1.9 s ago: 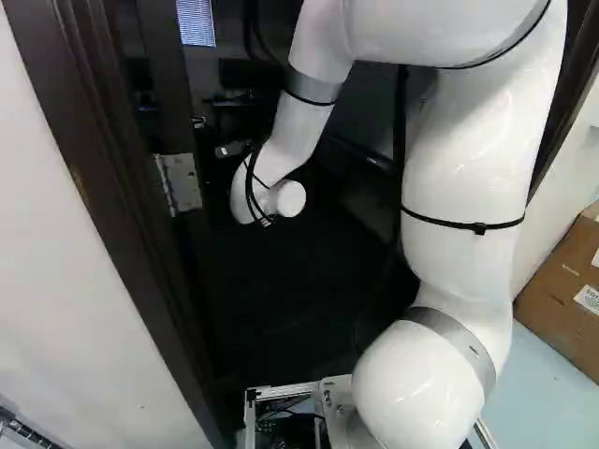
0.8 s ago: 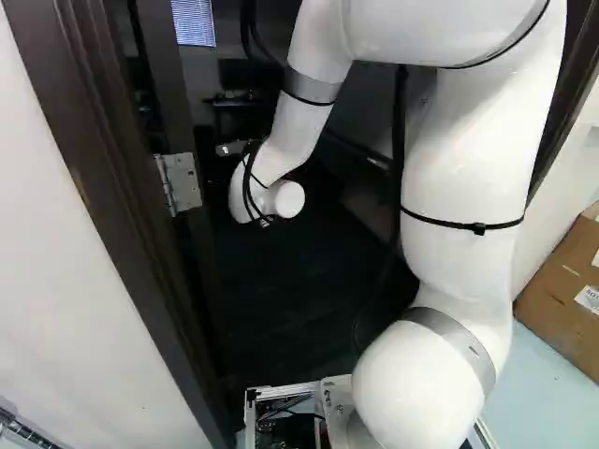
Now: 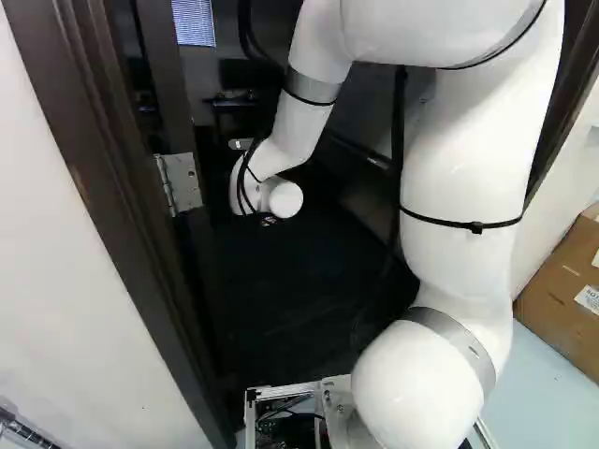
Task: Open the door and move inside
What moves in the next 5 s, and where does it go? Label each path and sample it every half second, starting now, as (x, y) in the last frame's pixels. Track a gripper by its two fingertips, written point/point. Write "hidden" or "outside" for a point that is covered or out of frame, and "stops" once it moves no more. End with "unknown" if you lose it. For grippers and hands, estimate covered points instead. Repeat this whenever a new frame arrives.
dark brown door with lever handle: (185, 187) (185, 187) (185, 187) (185, 187) (185, 187) (185, 187) (185, 187) (185, 187) (183, 187) (174, 187) (165, 187)
robot's right gripper: (226, 175)/(263, 171) (233, 172)/(270, 170) (247, 169)/(282, 168) (261, 168)/(296, 168) (275, 168)/(310, 169) (289, 170)/(324, 172) (304, 172)/(339, 175) (312, 176)/(349, 180) stops

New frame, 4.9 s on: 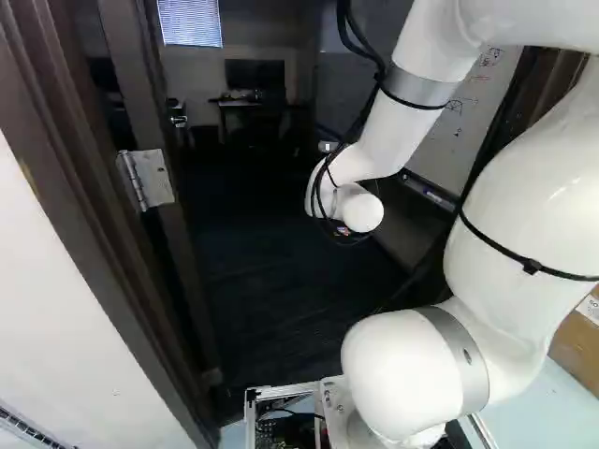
dark brown door with lever handle: (165, 187) (168, 188) (171, 190) (147, 193) (127, 198) (118, 209) (110, 220) (102, 230) (95, 237) (88, 242) (81, 254)

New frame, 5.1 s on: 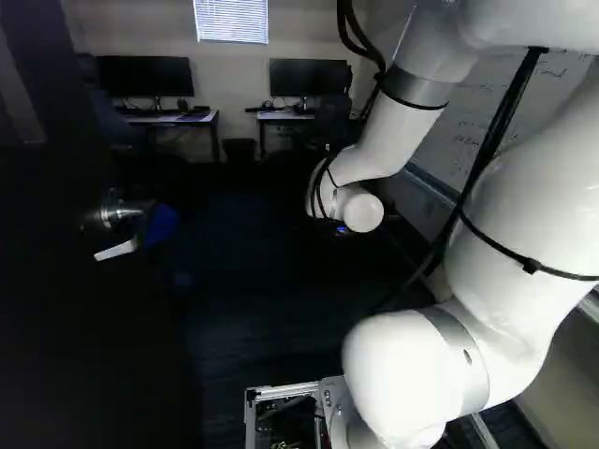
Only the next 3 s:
dark brown door with lever handle: (80, 256) (70, 319) (68, 340) (66, 362) stops
robot's right gripper: (312, 176)/(349, 180) (312, 176)/(349, 180) (312, 176)/(349, 180) (312, 176)/(349, 180) (312, 180)/(350, 183) (311, 191)/(350, 191) (310, 201)/(350, 199)

